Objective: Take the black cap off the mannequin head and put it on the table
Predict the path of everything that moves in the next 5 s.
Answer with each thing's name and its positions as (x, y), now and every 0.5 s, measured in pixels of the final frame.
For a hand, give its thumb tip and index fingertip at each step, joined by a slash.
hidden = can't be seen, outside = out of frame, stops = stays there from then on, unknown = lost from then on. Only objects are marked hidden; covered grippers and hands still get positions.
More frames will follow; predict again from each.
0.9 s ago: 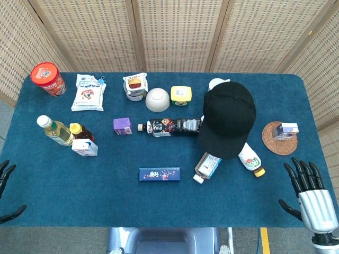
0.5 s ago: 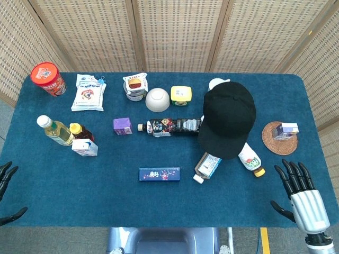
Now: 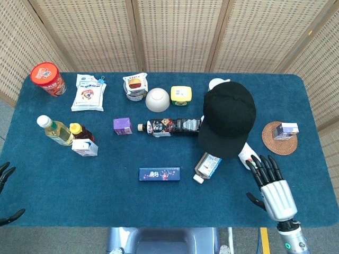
black baseball cap: (227, 120) (227, 120) (227, 120) (227, 120) (226, 120) (225, 119) (226, 113) (232, 97) (228, 87) (196, 96) (166, 115)
left robot hand: (25, 210)/(15, 168) (25, 209)/(15, 167) (26, 208)/(17, 166) (27, 208)/(19, 165) (28, 208)/(20, 166) (28, 209)/(21, 166) (28, 209)/(21, 166) (28, 209)/(21, 166) (30, 211)/(23, 167) (31, 212)/(27, 169) (32, 214)/(29, 171)
right robot hand: (247, 194)/(246, 161) (233, 180)/(230, 152) (226, 169)/(220, 144) (224, 161)/(217, 141) (222, 156)/(215, 141) (222, 152)/(214, 140) (224, 141)/(217, 130) (230, 122)/(222, 112) (225, 114)/(216, 104) (191, 126)/(181, 120) (156, 147)/(145, 144)

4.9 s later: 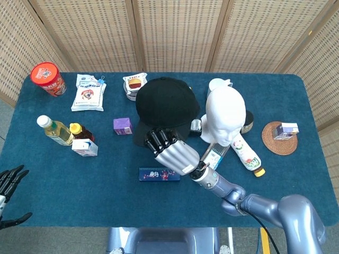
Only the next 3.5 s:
black baseball cap: (166, 112) (164, 131) (169, 136) (161, 143) (163, 143) (162, 142) stops
left robot hand: (32, 213)/(29, 171) (31, 215)/(28, 171) (32, 215)/(29, 172) (32, 215)/(29, 172) (33, 215)/(30, 173) (32, 214)/(29, 172) (31, 213)/(26, 171) (29, 211)/(21, 170)
right robot hand: (157, 143)/(146, 141) (154, 159)/(144, 158) (162, 163)/(152, 163) (167, 169)/(155, 168) (174, 175)/(166, 169) (213, 175)/(204, 157) (254, 176)/(245, 146) (269, 183)/(268, 149)

